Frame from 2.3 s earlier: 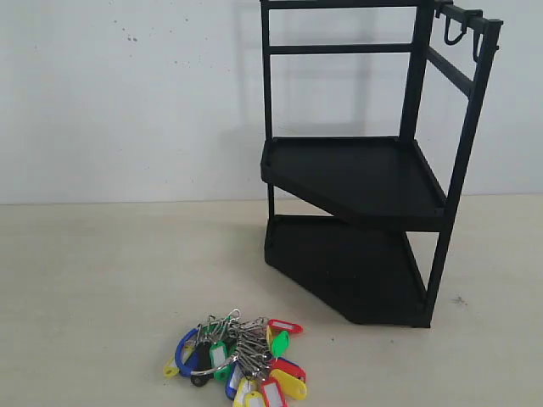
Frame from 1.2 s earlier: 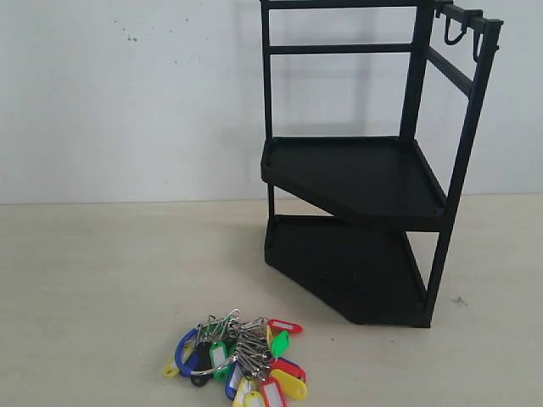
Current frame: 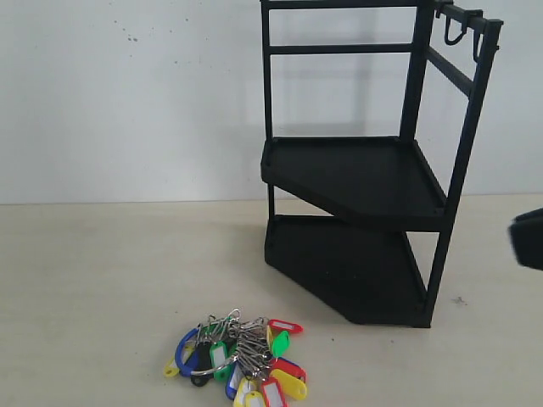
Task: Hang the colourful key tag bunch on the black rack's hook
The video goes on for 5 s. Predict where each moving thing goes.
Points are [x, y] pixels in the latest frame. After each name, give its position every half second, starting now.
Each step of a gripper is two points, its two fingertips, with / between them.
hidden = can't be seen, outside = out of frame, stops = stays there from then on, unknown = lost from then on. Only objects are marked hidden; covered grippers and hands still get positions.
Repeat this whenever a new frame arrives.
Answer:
colourful key tag bunch: [237, 360] [237, 360] [237, 360] [237, 360] [237, 360] [237, 360] [236, 358] [235, 353] [234, 348] [224, 344] [211, 322]
black robot gripper: [513, 244]/[517, 231] [387, 331]/[389, 316] [296, 395]/[287, 389] [219, 405]/[207, 386] [175, 405]/[163, 375] [177, 405]/[165, 378] [178, 405]/[167, 380] [177, 405]/[170, 382] [176, 405]/[174, 383] [149, 385]/[162, 352] [134, 344]/[159, 303]

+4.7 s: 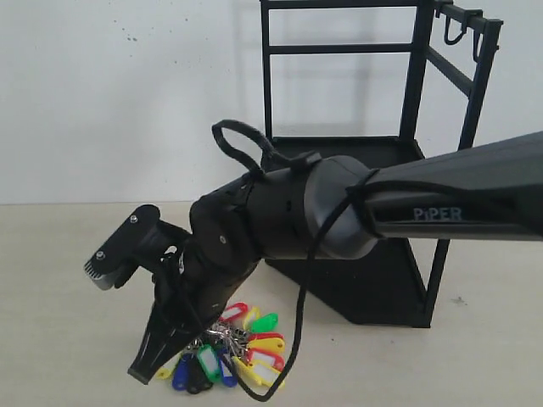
colourful key tag bunch: [221, 343] [205, 308] [190, 273] [210, 248] [237, 233] [258, 204] [348, 167] [501, 119] hidden hidden [541, 42]
black robot gripper: [138, 376]/[158, 339] [132, 323]/[160, 279] [126, 270]/[161, 219] [157, 231]/[186, 177] [197, 193]/[219, 147] [262, 152]/[252, 103] [327, 119]/[288, 72] outside outside outside outside

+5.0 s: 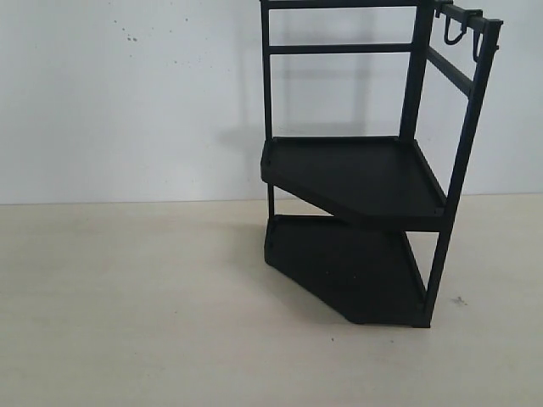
colourful key tag bunch: [541, 42] [541, 38] [541, 38] [541, 53] [537, 116] [538, 102] [535, 95] [513, 94] [507, 92] [499, 102] [497, 111]
black robot gripper: outside outside outside outside outside outside [510, 35]/[538, 13] [489, 43]/[520, 14] [492, 37]/[526, 10] [487, 55]/[516, 25] [482, 65]/[510, 37]

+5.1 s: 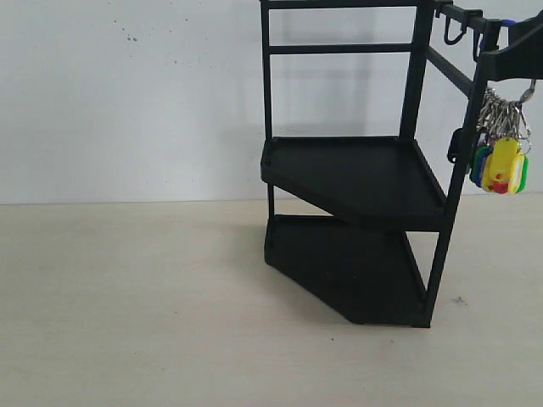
colourful key tag bunch: [497, 112] [491, 118] [470, 134] [457, 145] stops
black robot gripper: [481, 66]/[509, 38] [476, 72]/[501, 42] [485, 61]/[500, 35] [500, 44]/[506, 22] outside outside outside outside outside outside outside

